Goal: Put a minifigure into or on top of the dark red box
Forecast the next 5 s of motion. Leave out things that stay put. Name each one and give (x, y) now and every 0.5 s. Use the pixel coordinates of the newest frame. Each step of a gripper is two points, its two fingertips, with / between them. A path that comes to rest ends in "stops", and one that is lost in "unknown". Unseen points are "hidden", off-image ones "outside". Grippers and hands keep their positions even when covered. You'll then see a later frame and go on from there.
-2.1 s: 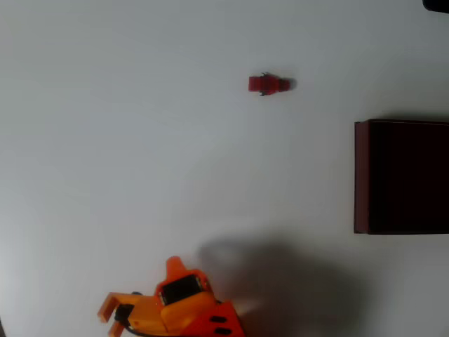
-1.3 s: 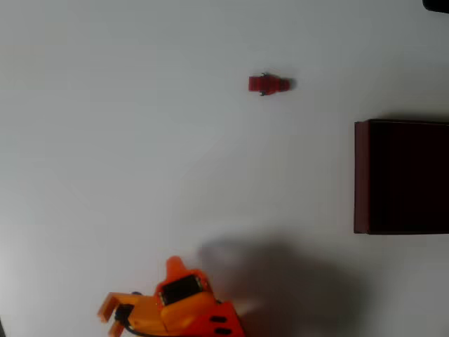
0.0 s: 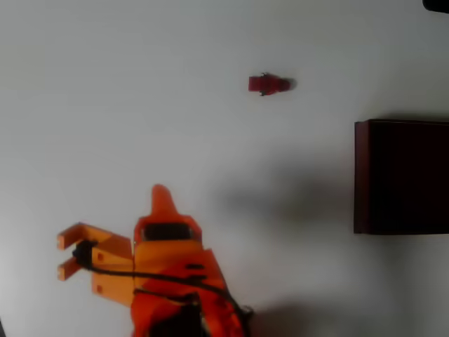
gripper: (160, 224)/(161, 190) (177, 201)/(181, 165) (186, 191)/(189, 155) (203, 161)/(206, 125) (214, 135)/(216, 101) (234, 115)/(236, 83) (235, 103)/(238, 72) (254, 101)/(257, 70) (253, 106)/(256, 76) stops

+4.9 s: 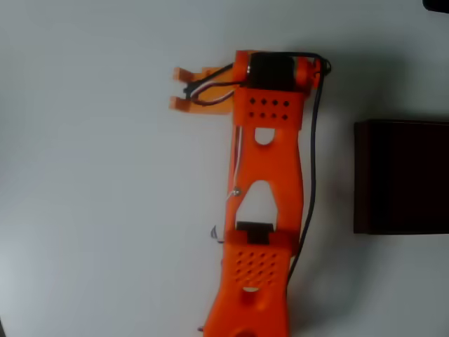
gripper: (253, 107)/(254, 77) (258, 107)/(260, 80) (257, 107)/(258, 89) (257, 106)/(258, 98) (258, 106)/(258, 99) (306, 124)/(307, 116) (381, 172)/(384, 164) (400, 179)/(405, 173) (394, 170)/(407, 153) (372, 174)/(387, 151) (296, 210)/(308, 185)

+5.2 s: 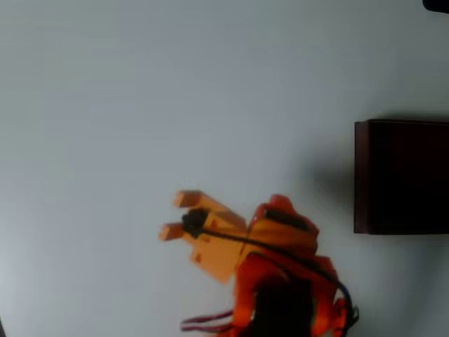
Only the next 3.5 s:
gripper: (265, 228)/(275, 203) (204, 246)/(206, 228) (193, 257)/(193, 254) (184, 258)/(184, 258) (173, 262)/(173, 262) (158, 270)/(156, 268) (178, 261)/(178, 261) (179, 261)/(179, 261)

